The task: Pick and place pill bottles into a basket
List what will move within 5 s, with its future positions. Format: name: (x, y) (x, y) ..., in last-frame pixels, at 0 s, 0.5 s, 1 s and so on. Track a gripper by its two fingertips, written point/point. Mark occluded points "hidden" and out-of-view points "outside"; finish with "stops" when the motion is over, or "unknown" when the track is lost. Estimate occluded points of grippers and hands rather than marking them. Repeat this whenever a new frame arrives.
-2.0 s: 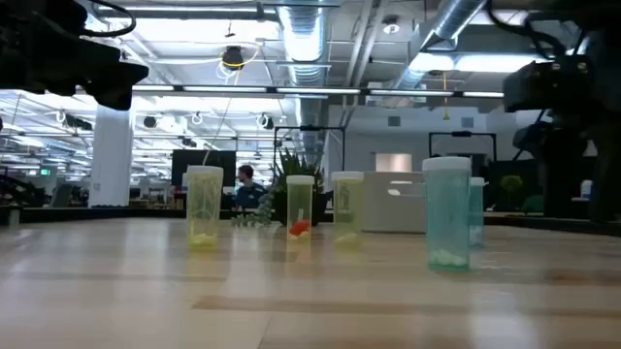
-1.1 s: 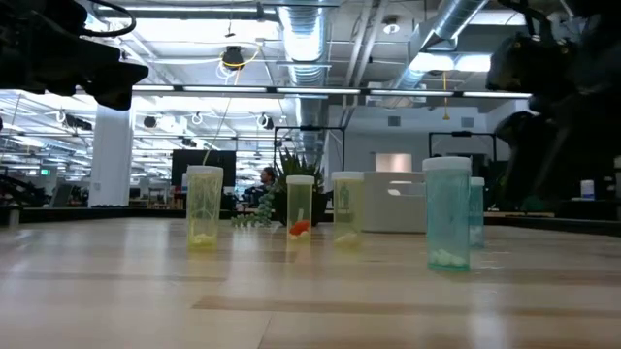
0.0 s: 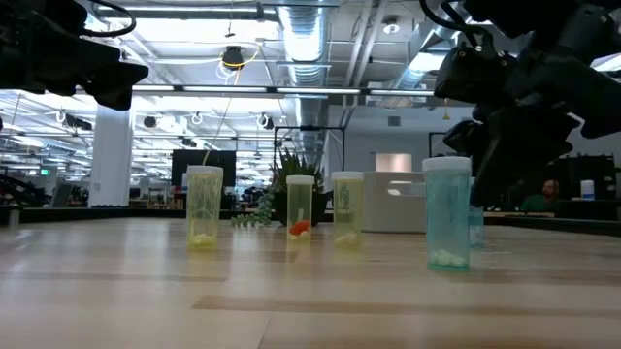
small teal pill bottle: (471, 212) hidden (391, 140) (380, 160) hidden hidden hidden hidden hidden hidden hidden
robot's right gripper: (472, 202)/(454, 204) (455, 179)/(443, 181) (395, 133)/(390, 131) (377, 141)/(376, 141) (368, 183)/(368, 183) (366, 186)/(367, 186) (366, 194)/(367, 195) (365, 171)/(365, 173) (396, 71)/(385, 85) (471, 86)/(436, 106) (500, 139)/(448, 157)

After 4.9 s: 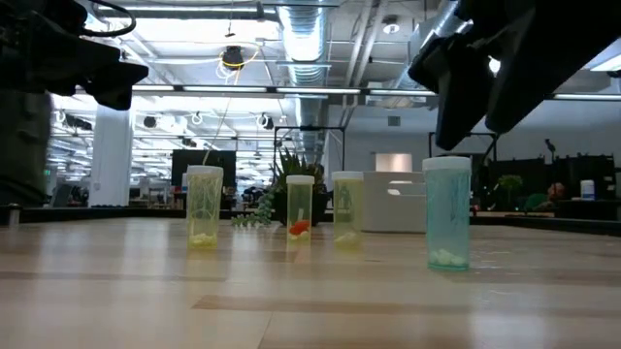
teal pill bottle: (447, 213) (441, 213) (440, 213) (440, 213) (439, 213) (432, 189) (397, 83) (400, 140) (396, 181) hidden hidden
robot's right gripper: (494, 131)/(446, 148) (470, 144)/(427, 159) (456, 144)/(416, 161) (456, 148)/(416, 165) (457, 172)/(419, 185) (439, 152)/(418, 160) (398, 68)/(393, 72) (395, 131)/(395, 134) (391, 171)/(393, 173) (401, 192)/(402, 194) (398, 194)/(400, 196)

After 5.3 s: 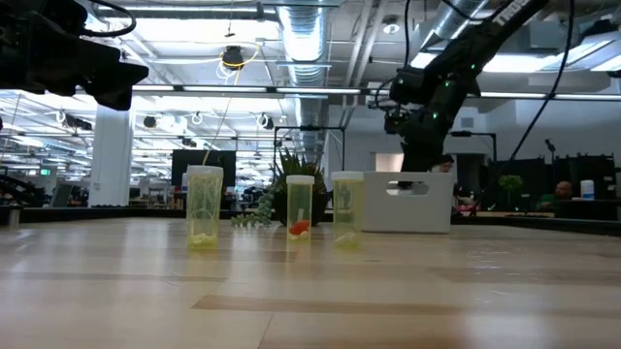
yellow pill bottle: (347, 209) (347, 209) (347, 209) (347, 209) (347, 209) (347, 209) (347, 209) (358, 179) (387, 102) (379, 172) hidden
robot's right gripper: (399, 185)/(401, 187) (383, 110)/(379, 120) (379, 120)/(367, 132) (359, 166)/(346, 173) (361, 173)/(348, 180) (352, 174)/(341, 180) (349, 186)/(340, 191) (356, 156)/(349, 161) (384, 90)/(384, 93) (377, 162)/(377, 163) (369, 197)/(370, 198)

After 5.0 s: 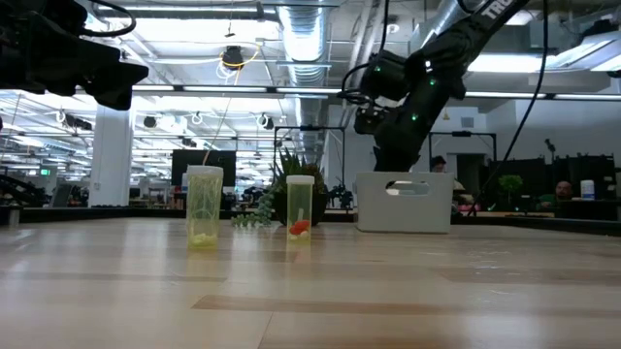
yellow bottle with red pills: (300, 208) (300, 208) (300, 208) (300, 208) (300, 208) (300, 208) (300, 208) (300, 208) (306, 195) (314, 178) (374, 146)
robot's right gripper: (369, 197)/(370, 198) (366, 182)/(367, 184) (375, 175)/(375, 176) (348, 123)/(341, 131) (320, 144)/(316, 148) (324, 163)/(319, 169) (315, 155)/(312, 161) (293, 201)/(292, 201) (299, 200)/(296, 199) (316, 170)/(312, 171) (372, 115)/(372, 117)

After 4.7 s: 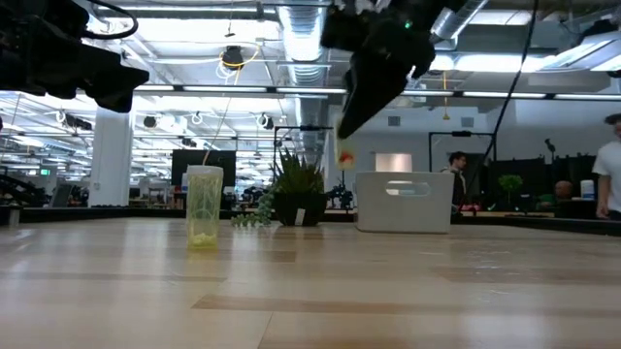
yellow bottle with red pills: (344, 142) (393, 148) (394, 180) hidden hidden hidden hidden hidden hidden hidden hidden
robot's left gripper: (149, 74)/(124, 61) (149, 74)/(124, 61) (149, 74)/(124, 61) (149, 74)/(124, 61) (149, 74)/(124, 61) (149, 74)/(124, 61) (149, 74)/(124, 61) (149, 74)/(124, 61) (150, 65)/(126, 46) (151, 48)/(127, 23) (156, 50)/(137, 27)
robot's right gripper: (342, 136)/(339, 138) (388, 142)/(388, 143) (389, 177)/(391, 178) (393, 196)/(395, 197) (389, 204)/(391, 205) (388, 203)/(393, 204) (377, 167)/(378, 169) (415, 31)/(408, 53) outside/(445, 1) outside outside

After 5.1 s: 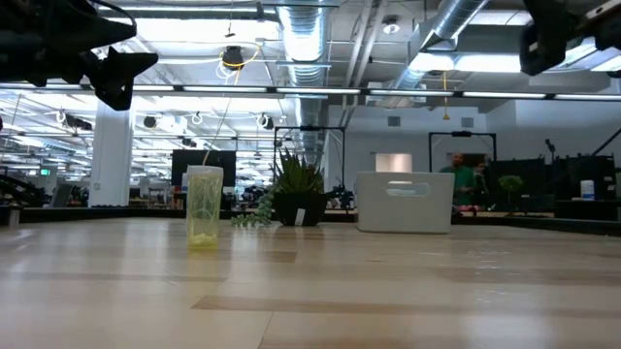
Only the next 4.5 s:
scratched yellow pill bottle: (204, 207) (204, 207) (204, 207) (204, 207) (204, 207) (204, 207) (205, 207) (209, 207) (274, 166) (335, 124)
robot's left gripper: (158, 53)/(139, 31) (161, 46)/(143, 21) (191, 26)/outside (197, 68)/(181, 35) (194, 138)/(178, 118) (210, 162)/(199, 152) (225, 166)/(212, 154) (235, 186)/(225, 175) (261, 167)/(256, 160) (346, 96)/(350, 95)
robot's right gripper: outside outside/(530, 20) (557, 67)/(509, 93) (560, 89)/(512, 114) stops

